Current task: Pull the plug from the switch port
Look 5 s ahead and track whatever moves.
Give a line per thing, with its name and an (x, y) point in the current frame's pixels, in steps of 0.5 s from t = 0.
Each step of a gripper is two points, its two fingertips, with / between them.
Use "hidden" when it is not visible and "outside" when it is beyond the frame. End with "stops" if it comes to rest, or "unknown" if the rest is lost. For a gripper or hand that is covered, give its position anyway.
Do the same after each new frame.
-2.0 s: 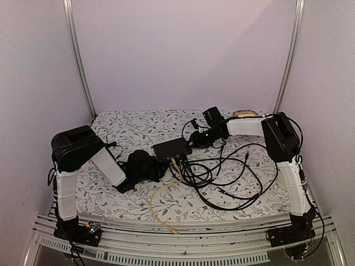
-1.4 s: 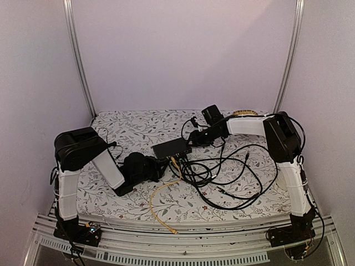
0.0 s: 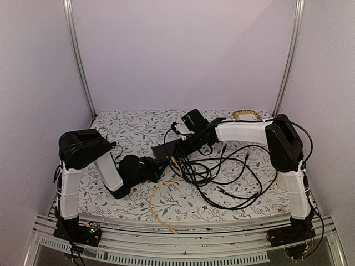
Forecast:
robot's right gripper: (174, 154)/(182, 150) (174, 156)/(182, 151) (171, 156)/(179, 151) (171, 157)/(179, 152) (172, 157)/(179, 151) (169, 156)/(177, 150) stops

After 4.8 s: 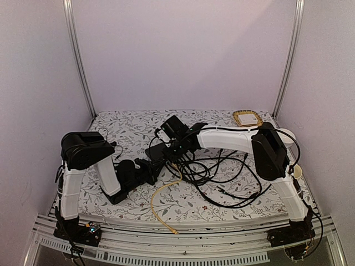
black network switch: (164, 150) (164, 151) (166, 152) (167, 153) (168, 154) (169, 154) (170, 155) (172, 155) stops
robot's right gripper: (167, 156)/(175, 150) (167, 157)/(175, 150) (178, 153)/(189, 148) (188, 147)/(199, 149) (185, 144)/(193, 151) (184, 150)/(191, 158) (182, 151)/(188, 159) (181, 149)/(185, 159) (182, 151)/(184, 158) (182, 151)/(184, 155) (183, 149)/(184, 154)

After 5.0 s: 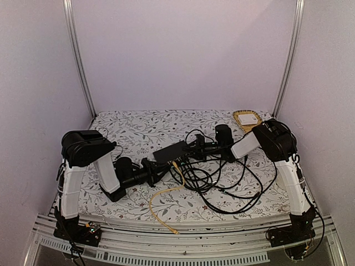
black network switch: (172, 152) (173, 152) (174, 152) (174, 153) (174, 153) (173, 153) (174, 151) (179, 145) (184, 138) (189, 130) (195, 118)
yellow ethernet cable: (158, 192) (157, 193) (157, 193) (157, 193) (158, 193) (159, 193) (160, 191) (161, 185) (163, 179) (165, 172) (167, 162)
short black ethernet cable: (199, 185) (199, 185) (199, 185) (199, 185) (199, 185) (200, 185) (199, 185) (195, 187) (192, 188) (188, 187) (180, 182)
tangle of long black cables: (220, 180) (220, 180) (220, 180) (220, 180) (220, 180) (221, 180) (221, 179) (223, 177) (225, 175) (226, 172) (226, 167)
robot's left gripper: (169, 171)/(168, 166) (168, 170)/(168, 165) (168, 169)/(168, 166) (168, 168)/(168, 166) (169, 168)/(169, 167) (170, 169)/(170, 167) (170, 170)/(170, 168) (170, 170)/(170, 169) (161, 173)/(161, 171) (151, 149)/(151, 148) (147, 151)/(147, 150)
robot's right gripper: (183, 149)/(184, 154) (184, 149)/(185, 154) (184, 149)/(185, 154) (184, 149)/(186, 154) (185, 149)/(186, 154) (185, 149)/(186, 154) (183, 145)/(184, 150) (184, 144)/(185, 149) (194, 132)/(195, 137) (202, 126)/(202, 131) (206, 115)/(206, 119)

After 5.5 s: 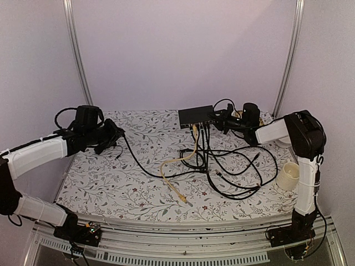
black network switch: (197, 117) (198, 123) (199, 125) (193, 131) (191, 133) (185, 134) (178, 135) (176, 136) stops
yellow ethernet cable: (169, 161) (173, 167) (174, 169) (176, 177) (179, 181) (178, 186) (177, 192) (176, 195) stops
short black ethernet cable: (154, 176) (127, 150) (118, 158) (121, 160) (124, 161) stops
tangle of long black cables: (227, 166) (229, 169) (230, 170) (229, 173) (228, 174) (225, 176) (221, 178) (219, 180) stops
robot's left gripper: (122, 133)/(123, 132) (99, 112)/(100, 111) (86, 133)/(86, 132) (86, 152)/(87, 149) (83, 160)/(86, 150) (102, 146)/(105, 137) (139, 148)/(140, 140) (153, 141)/(153, 134) (161, 139)/(160, 132) (167, 139)/(166, 135) (169, 139)/(168, 136)
robot's right gripper: (208, 114)/(209, 118) (210, 120)/(211, 124) (211, 121)/(211, 126) (205, 126)/(205, 131) (203, 128)/(204, 133) (199, 129)/(200, 133) (191, 130)/(192, 135) (187, 131)/(188, 136) stops

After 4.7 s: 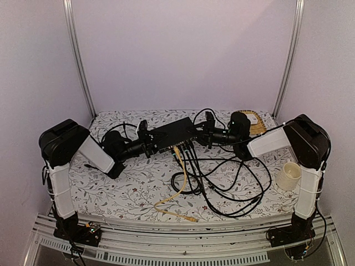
black network switch: (174, 134) (175, 134) (178, 133) (179, 133) (179, 136) (178, 135) (177, 133) (179, 126) (185, 121) (177, 124) (172, 129)
yellow ethernet cable: (175, 195) (176, 194) (177, 193) (177, 193) (176, 195) (172, 193) (167, 189) (165, 180) (165, 173) (163, 178) (162, 184)
robot's left gripper: (168, 139)/(167, 135) (170, 139)/(169, 135) (172, 136)/(171, 133) (173, 137)/(172, 133) (174, 138)/(173, 135) (167, 148)/(163, 132) (159, 157)/(156, 142) (135, 131)/(141, 120) (111, 131)/(127, 123) (138, 139)/(145, 137) (155, 148)/(156, 146)
robot's right gripper: (186, 129)/(187, 134) (189, 129)/(189, 135) (188, 124)/(189, 131) (186, 126)/(187, 132) (185, 131)/(185, 135) (184, 132)/(185, 137) (182, 128)/(182, 133) (183, 122)/(183, 127) (190, 115)/(191, 118) (182, 119)/(183, 123) (177, 127)/(177, 132)

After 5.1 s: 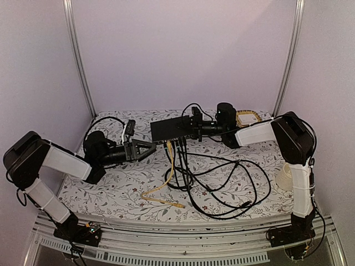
black network switch: (171, 130) (169, 128) (167, 129) (167, 128) (166, 128) (166, 128) (165, 127) (166, 125) (167, 124) (168, 122) (169, 121)
robot's left gripper: (155, 149)/(156, 146) (160, 148)/(161, 145) (162, 143)/(162, 140) (162, 142)/(162, 140) (163, 144)/(162, 141) (162, 144)/(162, 141) (161, 143)/(161, 140) (161, 141)/(161, 138) (162, 141)/(162, 138) (163, 137)/(163, 134) (164, 139)/(164, 135)
robot's right gripper: (176, 126)/(177, 130) (175, 124)/(175, 128) (173, 125)/(173, 130) (172, 125)/(172, 129) (172, 125)/(172, 129) (171, 124)/(172, 129) (171, 124)/(171, 128) (171, 123)/(171, 127) (172, 121)/(172, 125) (172, 118)/(173, 122) (173, 118)/(174, 122)

